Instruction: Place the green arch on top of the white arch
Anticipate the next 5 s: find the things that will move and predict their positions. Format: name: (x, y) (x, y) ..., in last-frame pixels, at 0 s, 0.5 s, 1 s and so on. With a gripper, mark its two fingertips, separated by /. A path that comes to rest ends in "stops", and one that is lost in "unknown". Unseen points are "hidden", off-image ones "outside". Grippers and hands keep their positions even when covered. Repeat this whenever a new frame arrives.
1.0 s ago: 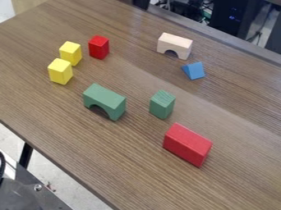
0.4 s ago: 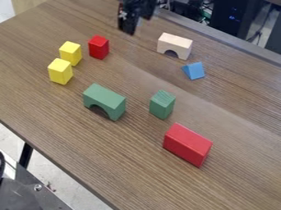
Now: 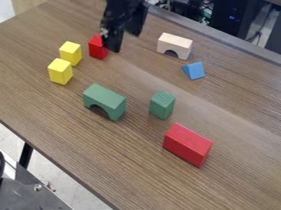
green arch block: (105, 102) (105, 102) (105, 102) (105, 102) (105, 102) (102, 102) (126, 65) (163, 37) (177, 31) (183, 30) (178, 30)
black robot gripper: (114, 51)/(135, 35) (104, 73)/(125, 55) (103, 91)/(124, 72) (100, 103)/(120, 85) (97, 114)/(116, 93) (98, 111)/(109, 98) (125, 73)/(132, 63) (165, 44)/(170, 34) (180, 38)/(184, 29) (184, 36)/(189, 27) (178, 36)/(183, 27)

